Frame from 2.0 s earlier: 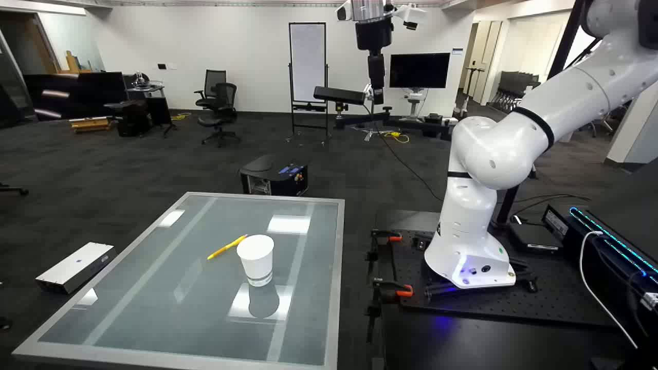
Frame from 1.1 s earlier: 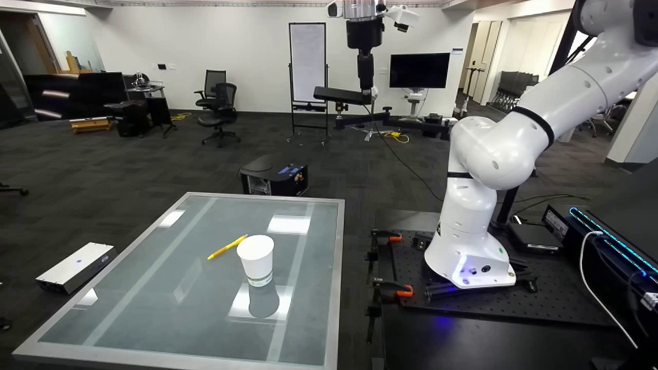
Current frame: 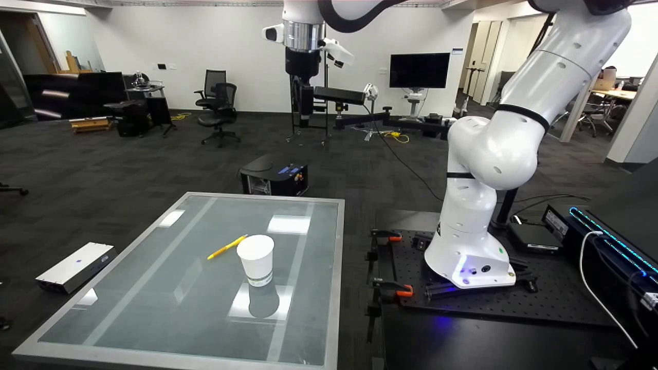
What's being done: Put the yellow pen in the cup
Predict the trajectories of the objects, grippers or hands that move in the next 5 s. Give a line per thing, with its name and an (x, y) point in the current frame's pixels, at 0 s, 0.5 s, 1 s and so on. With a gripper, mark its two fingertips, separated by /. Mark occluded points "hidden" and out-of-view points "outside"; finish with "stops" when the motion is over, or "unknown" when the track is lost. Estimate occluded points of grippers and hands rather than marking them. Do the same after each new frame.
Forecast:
gripper: (295, 112)/(302, 127) (269, 131)/(280, 147) (260, 161)/(277, 173) (260, 169)/(276, 180) (257, 174)/(274, 185) (242, 189)/(258, 201) (235, 204)/(253, 215) (236, 219)/(253, 229) (234, 223)/(251, 234) (226, 223)/(245, 235) (222, 232)/(242, 244)

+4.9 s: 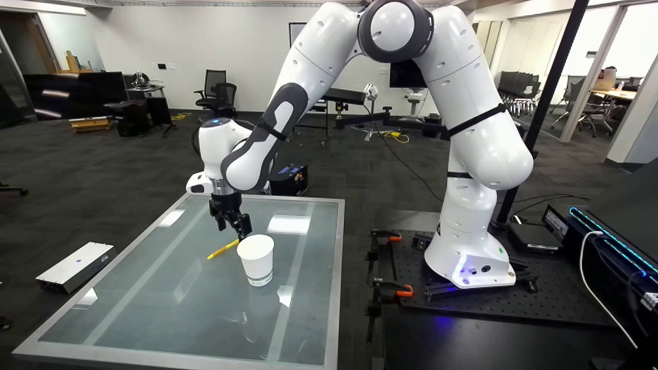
yellow pen: (227, 247) (227, 247) (227, 247) (225, 246) (222, 244) (219, 238) (222, 230) (223, 226) (224, 222) (234, 215) (255, 210)
gripper: (223, 229)/(242, 241) (221, 236)/(240, 248) (216, 237)/(234, 249) (216, 243)/(226, 250) (218, 246)/(220, 247) (215, 240)/(217, 241) (218, 232)/(220, 233) (219, 227)/(221, 229) (219, 225)/(221, 227) (226, 217)/(228, 219) (253, 210)/(255, 212)

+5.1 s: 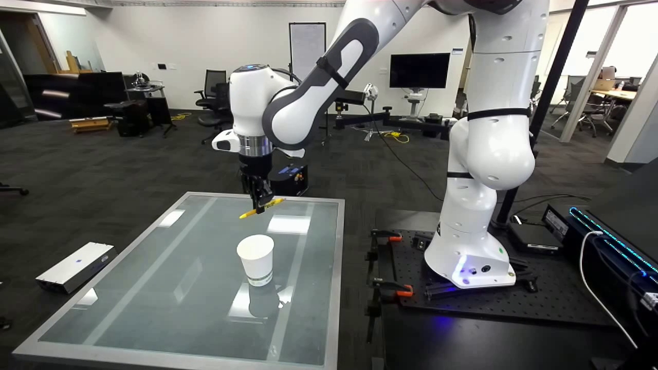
yellow pen: (261, 209) (250, 210) (238, 211) (223, 212) (216, 216) (221, 220) (226, 222) (231, 225) (235, 229) (239, 234) (242, 241)
gripper: (257, 210)/(259, 212) (254, 209)/(256, 211) (234, 210)/(237, 212) (217, 212)/(221, 214) (212, 216)/(216, 218) (217, 220)/(221, 222) (222, 223)/(227, 224) (228, 226)/(233, 226) (231, 229)/(236, 230) (236, 235)/(241, 235) (241, 242)/(245, 242)

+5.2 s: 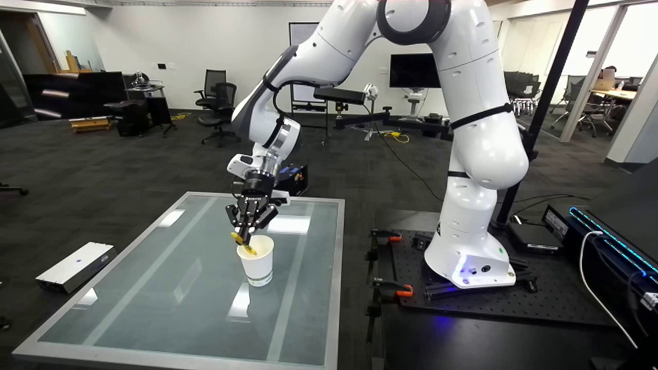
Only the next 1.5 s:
yellow pen: (244, 245) (252, 262) stops
gripper: (241, 244)/(245, 245) (231, 245)/(250, 247) (223, 238)/(258, 242) (216, 228)/(253, 234)

